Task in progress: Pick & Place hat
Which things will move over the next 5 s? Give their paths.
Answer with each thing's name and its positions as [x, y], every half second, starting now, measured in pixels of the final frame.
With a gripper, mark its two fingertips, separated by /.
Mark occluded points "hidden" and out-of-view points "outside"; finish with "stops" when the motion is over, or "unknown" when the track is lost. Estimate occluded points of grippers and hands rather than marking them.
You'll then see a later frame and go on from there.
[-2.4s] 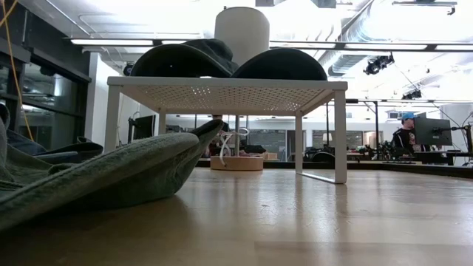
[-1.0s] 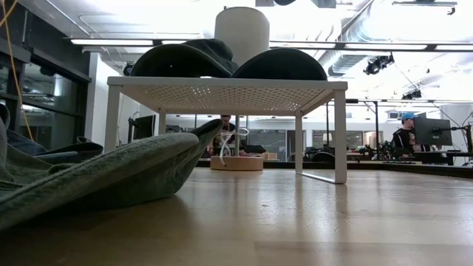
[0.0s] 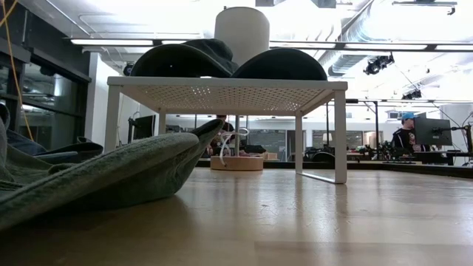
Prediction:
dark green baseball cap: hidden hidden hidden hidden hidden hidden [310, 3] [307, 4] [299, 5] [290, 5] [283, 9]

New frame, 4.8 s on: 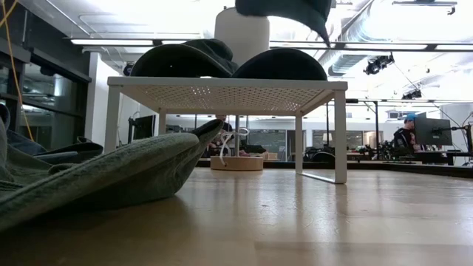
dark green baseball cap: [285, 6] [279, 14] [272, 23] [269, 29] [269, 33] [269, 31] [283, 28] [284, 34] [281, 43] stops
robot's right gripper: outside outside outside [265, 10]/[265, 12] [267, 16]/[267, 18] [269, 11]/[271, 22] outside/[280, 9] outside/[281, 3] outside/[273, 4] outside outside

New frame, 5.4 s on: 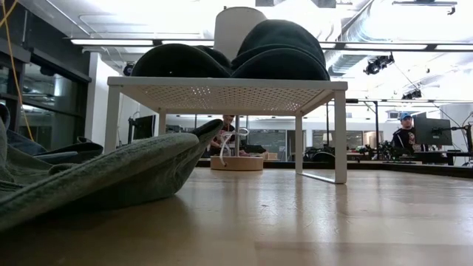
robot's left gripper: outside [113, 9]/[125, 1] [115, 40]/[130, 32] [148, 50]/[161, 39] [134, 66]/[146, 58] [115, 85]/[129, 80] [95, 112]/[112, 110] [66, 140]/[86, 140] [73, 148]/[92, 146] [84, 147]/[91, 146] [91, 144]/[91, 144]

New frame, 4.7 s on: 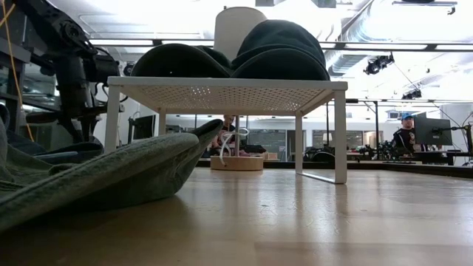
dark gray baseball cap: [96, 149] [101, 143] [118, 115] [136, 80] [143, 58] [150, 35] [175, 13] hidden hidden hidden hidden
robot's left gripper: [88, 146]/[90, 145] [92, 138]/[93, 138] [103, 113]/[104, 113] [116, 62]/[116, 62] [123, 45]/[123, 44] [128, 32]/[129, 32] [144, 24]/[145, 24] outside outside outside outside

